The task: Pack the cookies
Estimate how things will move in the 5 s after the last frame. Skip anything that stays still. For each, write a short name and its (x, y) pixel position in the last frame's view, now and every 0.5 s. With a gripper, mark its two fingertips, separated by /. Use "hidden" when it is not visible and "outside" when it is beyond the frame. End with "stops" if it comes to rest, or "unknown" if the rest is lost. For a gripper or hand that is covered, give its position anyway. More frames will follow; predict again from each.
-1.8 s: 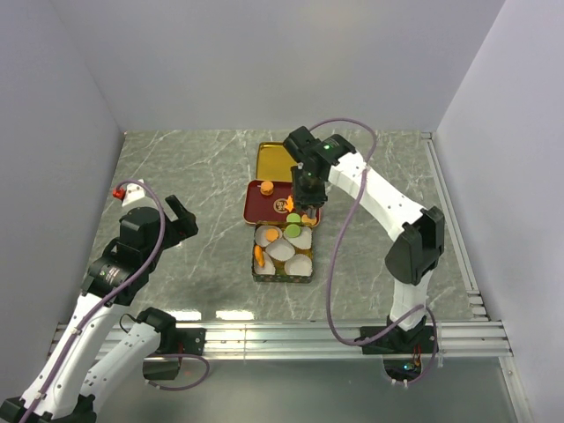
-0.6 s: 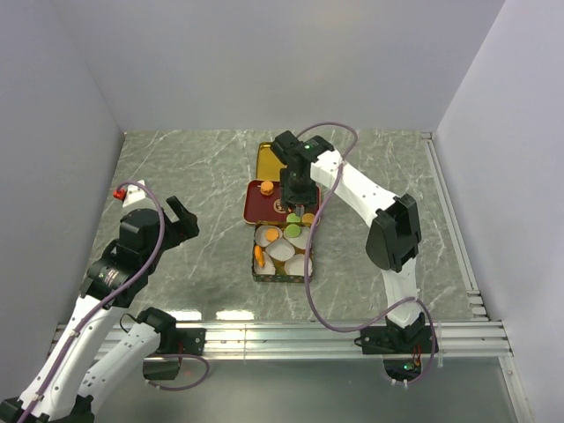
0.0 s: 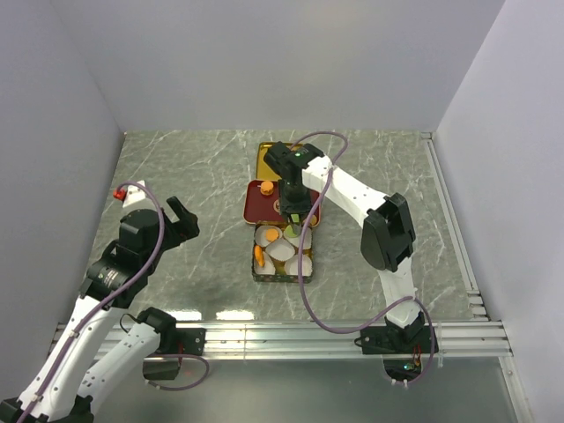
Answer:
orange fish-shaped cookie: hidden hidden hidden (304, 187) (294, 207) (279, 238) (279, 244) (279, 246) (279, 250) stops
metal tongs: (294, 210) (293, 204) (295, 197) (308, 198) (309, 221) (299, 252) (295, 253) (294, 254) (294, 256) (293, 253) (290, 233)
robot's right gripper: (289, 222)/(301, 221) (287, 215)/(297, 215) (289, 206)/(298, 206) (301, 196)/(311, 197) (312, 238)/(322, 239) (295, 262)/(305, 261) (293, 264)/(302, 264) (292, 266)/(302, 265) (290, 266)/(304, 266) (291, 262)/(306, 261) (286, 244)/(301, 243)

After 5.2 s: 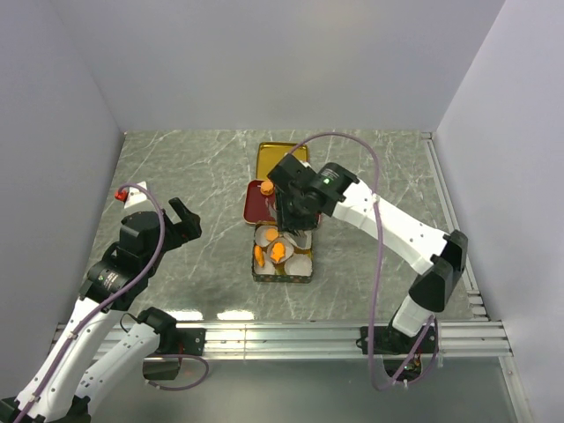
orange swirl cookie: (267, 188) hidden hidden hidden hidden hidden hidden hidden hidden (315, 218) (303, 250)
metal tongs: (287, 222) (276, 202) (275, 201) (275, 200) (276, 202) (278, 200) (287, 198) (297, 195) (315, 216) (327, 242) (320, 272)
robot's right gripper: (282, 231)/(297, 229) (271, 216)/(286, 214) (273, 216)/(288, 213) (271, 215)/(285, 213) (271, 213)/(285, 211) (274, 210)/(284, 209) (279, 202)/(289, 202) (292, 207)/(302, 206) (314, 222)/(325, 222) (327, 248)/(338, 249) (317, 283)/(328, 283)

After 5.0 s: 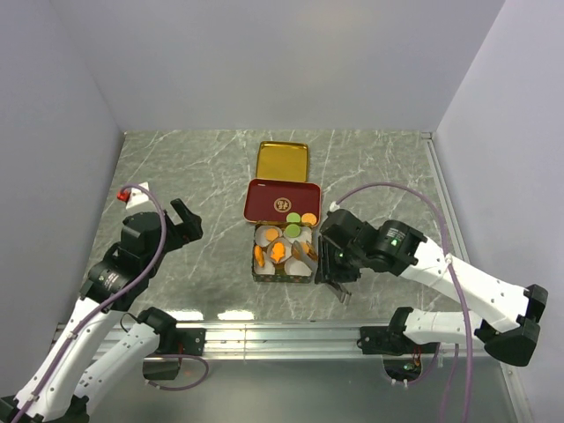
orange swirl cookie: (303, 249) (301, 260) (299, 265) stops
metal tongs: (320, 271) (317, 281) (315, 283) (316, 280) (323, 258) (338, 241) (352, 244) (355, 246) stops
robot's right gripper: (317, 280)/(328, 280) (313, 288)/(324, 288) (311, 291)/(326, 291) (310, 290)/(325, 290) (310, 263)/(327, 263) (344, 237)/(361, 240) (353, 246)/(368, 250) (343, 258)/(357, 262) (338, 255)/(358, 262) (342, 248)/(369, 257) (342, 204)/(372, 215)

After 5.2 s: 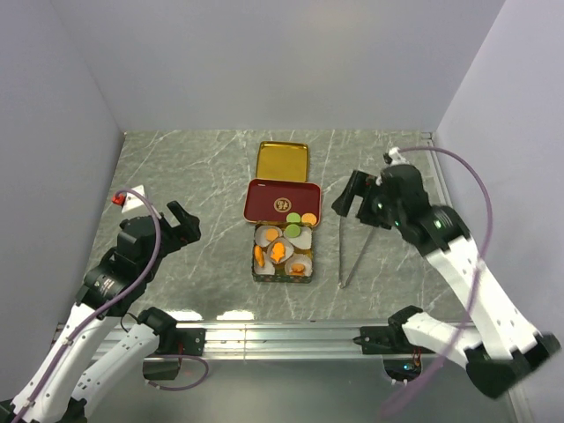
green tin lid with gold inside: (283, 162) (283, 162) (283, 162) (283, 162) (283, 162) (283, 162) (284, 163) (282, 159) (273, 143) (262, 111) (225, 144)
robot's left gripper: (166, 229)/(197, 218) (171, 231)/(202, 220) (189, 203)/(222, 197) (226, 173)/(251, 173) (240, 169)/(261, 168) (246, 165)/(259, 164) (253, 171)/(259, 170) (258, 170)/(258, 170) (248, 152)/(248, 152) (229, 125)/(229, 125) (189, 164)/(189, 164)
robot's right gripper: (335, 204)/(363, 213) (332, 211)/(359, 215) (319, 212)/(345, 213) (328, 214)/(356, 217) (331, 210)/(359, 216) (329, 214)/(358, 220) (327, 217)/(356, 223) (326, 220)/(354, 227) (326, 213)/(354, 220) (311, 179)/(334, 191) (302, 150)/(311, 176)

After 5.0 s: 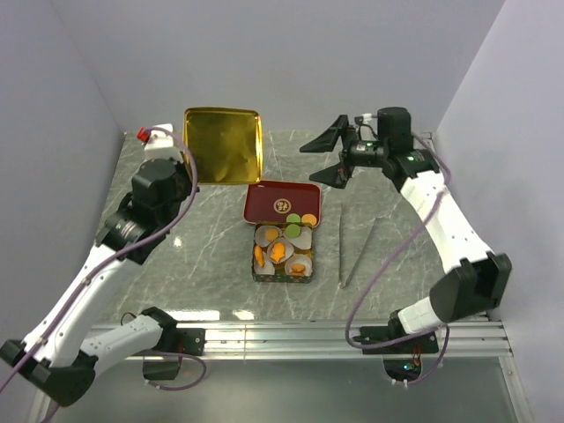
green tin lid with gold inside: (223, 146) (210, 160) (208, 162) (212, 164) (226, 159) (232, 161) (236, 164) (233, 173) (234, 171) (246, 157) (299, 161)
robot's left gripper: (187, 165)/(187, 165) (171, 176)/(171, 176) (167, 176)/(167, 176) (168, 176)/(168, 176) (179, 167)/(179, 167) (188, 164)/(188, 164) (188, 165)/(188, 165) (184, 170)/(184, 170) (190, 185)/(190, 185) (195, 199)/(196, 199) (202, 202)/(209, 204)
robot's right gripper: (300, 151)/(309, 177) (269, 167)/(281, 194) (241, 175)/(254, 204) (236, 161)/(247, 192) (239, 168)/(251, 200) (242, 168)/(254, 200) (245, 169)/(251, 190) (249, 171)/(250, 180) (249, 155)/(249, 162) (253, 128)/(253, 128) (318, 134)/(318, 134)

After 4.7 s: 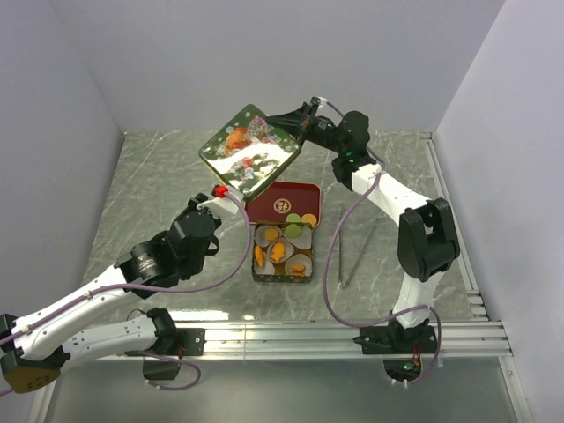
orange fish-shaped cookie: (279, 252) (279, 252) (279, 252) (279, 252) (279, 250) (267, 253) (254, 258) (254, 258) (254, 258) hidden (254, 258)
orange swirl cookie: (298, 269) (298, 269) (298, 269) (298, 269) (297, 268) (286, 270) (275, 272) stops
green tin lid with gold inside: (250, 152) (324, 170) (335, 212) (336, 224) (335, 229) (332, 226) (328, 218) (321, 224) (301, 242) (277, 245) (257, 230)
green cookie tin with paper cups: (283, 253) (283, 253) (283, 253) (283, 253) (283, 253) (272, 255) (258, 259) stops
robot's left gripper: (193, 200)/(198, 203) (215, 216)/(225, 219) (232, 238)/(248, 241) (248, 245)/(258, 247) (257, 241)/(260, 241) (235, 247)/(237, 247) (219, 259)/(231, 256) (195, 243)/(225, 231) (190, 245)/(211, 232) (199, 254)/(218, 241) (202, 252)/(222, 239)
robot's right gripper: (264, 121)/(264, 121) (346, 146)/(346, 146) (352, 186)/(352, 186) (353, 196)/(353, 196) (351, 198)/(351, 198) (346, 196)/(346, 196) (337, 177)/(337, 177) (346, 207)/(346, 207) (324, 223)/(324, 223) (293, 223)/(293, 223) (271, 206)/(271, 206)

